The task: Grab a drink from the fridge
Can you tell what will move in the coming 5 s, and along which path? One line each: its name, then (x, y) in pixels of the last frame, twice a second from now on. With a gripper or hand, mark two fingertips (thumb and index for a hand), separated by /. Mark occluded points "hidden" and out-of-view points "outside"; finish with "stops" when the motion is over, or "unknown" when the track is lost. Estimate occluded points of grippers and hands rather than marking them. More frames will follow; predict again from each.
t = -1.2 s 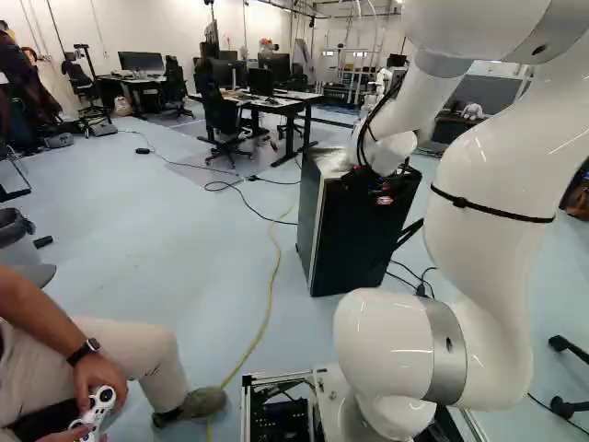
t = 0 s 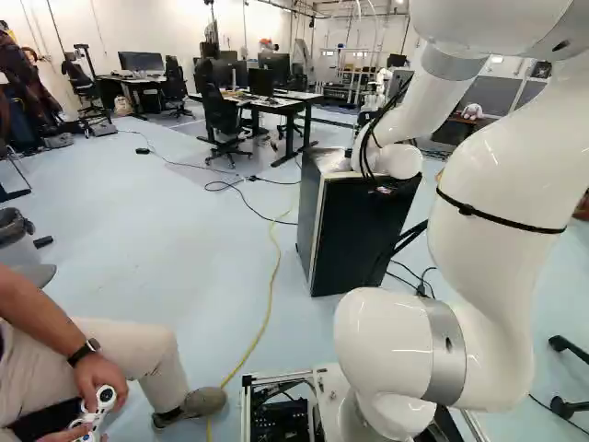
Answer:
hand on the left: (90, 426)/(106, 437) (90, 426)/(106, 437) (89, 425)/(106, 436) (89, 425)/(106, 436) (87, 425)/(106, 436) (84, 426)/(107, 436) (84, 426)/(106, 437) (85, 427)/(105, 437) (83, 433)/(105, 437) stops
robot's right gripper: (351, 152)/(387, 153) (351, 150)/(386, 152) (349, 154)/(383, 156) (347, 152)/(380, 153) (345, 150)/(377, 151) (344, 150)/(376, 151) (347, 151)/(378, 153) (349, 152)/(380, 156) (348, 152)/(378, 155) (352, 152)/(374, 154) (358, 149)/(369, 150)

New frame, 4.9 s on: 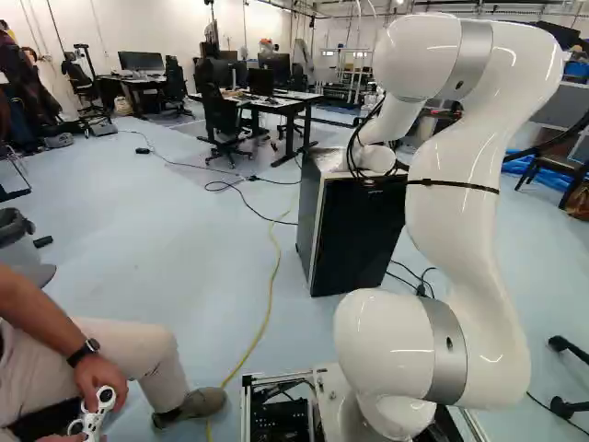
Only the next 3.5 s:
white game controller: (91, 419) (91, 419) (91, 419) (84, 415) (77, 411) (74, 401) (76, 383) (77, 371)
hand on the left: (84, 436)/(105, 438) (89, 436)/(105, 438) (75, 440)/(104, 440) (76, 436)/(99, 435) (77, 431)/(94, 429) (73, 417)/(90, 417) (74, 398)/(92, 398) (76, 383)/(94, 383)
hand on the right: (93, 411)/(118, 409) (92, 411)/(117, 409) (96, 412)/(117, 409) (93, 405)/(110, 404) (90, 399)/(104, 400) (86, 386)/(99, 389) (86, 367)/(97, 373) (87, 353)/(97, 360)
robot's right gripper: (357, 150)/(369, 152) (359, 143)/(370, 144) (359, 140)/(370, 142) (355, 141)/(367, 143) (348, 145)/(360, 146) (338, 152)/(350, 153) (327, 166)/(340, 167) (320, 181)/(334, 181)

